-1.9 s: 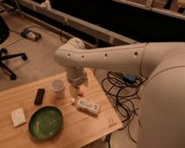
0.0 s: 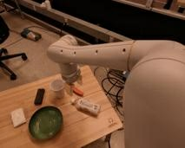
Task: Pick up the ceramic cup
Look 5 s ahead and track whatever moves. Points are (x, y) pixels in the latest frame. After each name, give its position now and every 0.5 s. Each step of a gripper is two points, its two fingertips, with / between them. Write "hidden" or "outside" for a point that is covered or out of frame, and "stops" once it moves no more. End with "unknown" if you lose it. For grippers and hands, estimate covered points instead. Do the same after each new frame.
robot's right gripper: (71, 95)/(81, 83) (63, 93)/(72, 81) (61, 95)/(69, 83) (57, 96)/(65, 84) (61, 91)/(63, 88) (61, 92)/(64, 87) (47, 90)/(56, 75) (46, 90)/(56, 75) (47, 91)/(58, 77) (45, 94)/(56, 81) (45, 98)/(57, 85)

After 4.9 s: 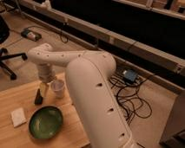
robot's right gripper: (45, 97)/(56, 84) (48, 97)/(57, 86) (51, 84)/(54, 81) (49, 86)/(53, 81) (47, 90)/(58, 78) (47, 91)/(59, 78) (45, 93)/(57, 80) (44, 97)/(56, 84) (47, 98)/(60, 87) (52, 94)/(57, 90) (54, 91)/(55, 91)

